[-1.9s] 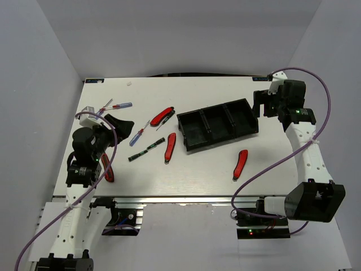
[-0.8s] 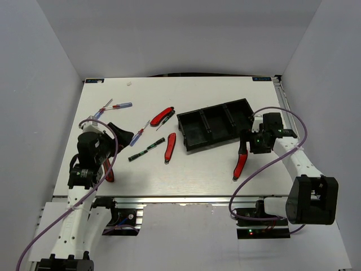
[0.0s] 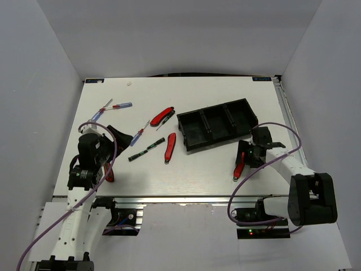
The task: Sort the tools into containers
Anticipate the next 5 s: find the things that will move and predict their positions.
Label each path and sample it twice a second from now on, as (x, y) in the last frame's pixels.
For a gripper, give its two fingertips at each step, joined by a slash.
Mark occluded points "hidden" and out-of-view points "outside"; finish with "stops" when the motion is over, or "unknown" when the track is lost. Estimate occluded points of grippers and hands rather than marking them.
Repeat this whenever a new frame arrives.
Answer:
red utility knife: (240, 165) (243, 164) (239, 157) (237, 130) (238, 112) (238, 112) (236, 116) stops
robot's left gripper: (119, 147)/(131, 137) (119, 147)/(131, 137) (119, 148)/(131, 137) (120, 144)/(132, 134) (117, 140)/(131, 131) (115, 144)/(128, 134) (109, 154)/(120, 145) (104, 166)/(114, 157) (103, 167)/(114, 158) (101, 160)/(113, 152) (99, 165)/(111, 159)
robot's right gripper: (236, 163)/(250, 166) (241, 163)/(250, 165) (236, 154)/(243, 156) (230, 125)/(236, 122) (237, 111)/(242, 107) (236, 112)/(247, 106) (223, 126)/(229, 114) (218, 141)/(222, 129) (218, 142)/(221, 131) stops

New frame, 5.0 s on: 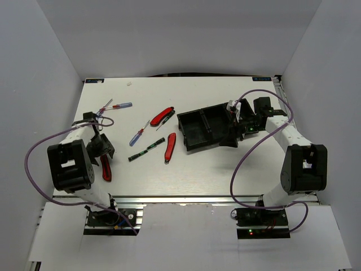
red utility knife: (105, 167) (108, 166) (115, 161) (136, 149) (158, 140) (172, 136) (177, 134) (180, 133) (217, 116) (240, 108) (243, 112)
robot's left gripper: (98, 165)/(111, 158) (105, 164)/(111, 160) (111, 164)/(117, 160) (126, 143)/(129, 138) (156, 136)/(159, 132) (168, 130)/(171, 126) (171, 129)/(175, 125) (170, 130)/(177, 121) (159, 125)/(167, 117) (154, 142)/(163, 134) (153, 147)/(162, 140)
robot's right gripper: (219, 144)/(222, 132) (221, 144)/(224, 133) (220, 142)/(223, 131) (200, 143)/(203, 132) (173, 139)/(180, 129) (169, 139)/(177, 131) (169, 136)/(173, 132) (173, 136)/(175, 134) (209, 119)/(211, 117) (240, 106)/(243, 104) (238, 116)/(249, 110)

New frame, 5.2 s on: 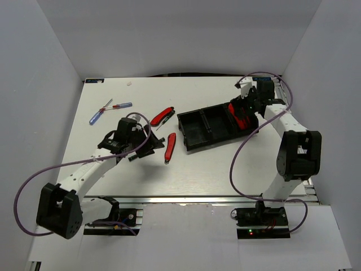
red utility knife: (170, 148) (170, 148) (169, 148) (167, 148) (169, 147) (175, 138) (176, 137) (185, 130) (211, 110) (233, 104) (238, 110)
robot's left gripper: (155, 151)/(164, 145) (164, 149)/(175, 147) (162, 152)/(173, 152) (164, 151)/(171, 152) (167, 151)/(174, 150) (174, 143)/(180, 141) (175, 142)/(181, 140) (177, 142)/(182, 141) (172, 135)/(184, 133) (163, 143)/(176, 141) (160, 145)/(173, 141)
robot's right gripper: (235, 114)/(248, 105) (216, 132)/(221, 118) (215, 133)/(219, 119) (214, 134)/(218, 121) (199, 139)/(203, 129) (177, 129)/(185, 128) (172, 127)/(179, 128) (172, 129)/(175, 130) (197, 112)/(199, 112) (234, 97)/(237, 95) (232, 106)/(240, 102)

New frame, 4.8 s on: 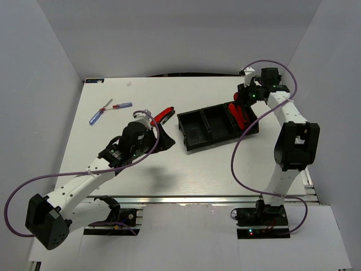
red utility knife: (240, 107) (235, 116) (235, 116) (235, 116) (235, 116) (235, 116) (235, 116) (235, 116) (235, 116) (235, 116) hidden
red utility knife: (162, 116) (162, 116) (162, 116) (162, 116) (162, 116) (161, 115) (160, 112) (163, 111) (166, 112) (169, 112) (171, 110)
robot's left gripper: (161, 144)/(174, 141) (158, 141)/(172, 138) (150, 120)/(164, 119) (150, 113)/(162, 116) (152, 114)/(162, 117) (154, 117)/(163, 119) (155, 115)/(162, 116) (157, 106)/(164, 106) (164, 117)/(170, 115) (168, 116)/(174, 114) (171, 115)/(176, 112)
robot's right gripper: (235, 103)/(239, 102) (233, 108)/(243, 101) (220, 121)/(223, 109) (217, 126)/(219, 114) (217, 127)/(218, 115) (216, 127)/(218, 115) (217, 128)/(219, 115) (208, 123)/(210, 111) (181, 105)/(189, 104) (167, 102)/(176, 104) (166, 101)/(173, 103)

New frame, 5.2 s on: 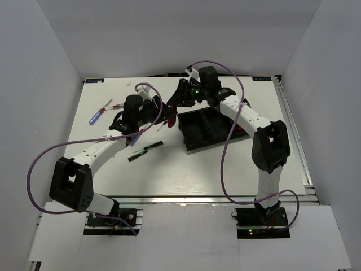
red utility knife: (172, 110) (178, 111) (206, 102) (245, 101) (248, 110) (244, 116) stops
robot's left gripper: (172, 114)/(177, 112) (173, 118)/(179, 115) (163, 121)/(172, 118) (146, 140)/(159, 135) (143, 144)/(156, 139) (141, 145)/(154, 139) (140, 145)/(154, 140) (133, 155)/(142, 148) (126, 163)/(133, 153) (126, 164)/(132, 154) (128, 169)/(133, 159)
robot's right gripper: (167, 103)/(172, 104) (168, 107)/(171, 108) (200, 94)/(202, 94) (240, 96)/(243, 94) (243, 103)/(246, 102) (234, 101)/(248, 93) (199, 122)/(196, 105) (168, 151)/(161, 139) (160, 149)/(156, 138) (159, 146)/(158, 141) (159, 146)/(158, 143)

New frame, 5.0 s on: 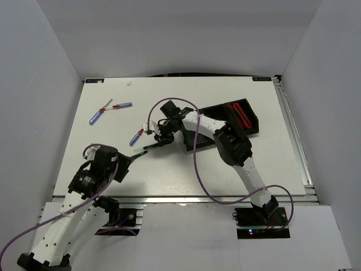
black and green screwdriver: (150, 147) (155, 128) (206, 117) (214, 114) (216, 123) (217, 126) stops
black and green screwdriver: (141, 154) (141, 154) (141, 154) (141, 154) (141, 154) (141, 154) (144, 151) (156, 130) (167, 124) (168, 117) (172, 118)
robot's left gripper: (128, 169)/(133, 159) (131, 159)/(140, 151) (133, 153)/(145, 152) (132, 153)/(143, 155) (133, 152)/(143, 155) (138, 152)/(145, 156) (142, 155)/(144, 156) (157, 130)/(158, 130) (168, 121)/(169, 120) (169, 116)/(170, 115) (172, 117)/(173, 117)
robot's right gripper: (159, 146)/(158, 143) (164, 126)/(164, 124) (214, 127)/(215, 125) (220, 123)/(224, 121) (213, 132)/(221, 120) (212, 134)/(216, 118) (211, 130)/(214, 112) (191, 139)/(191, 129) (176, 130)/(181, 125) (170, 127)/(174, 126) (167, 125)/(170, 124)

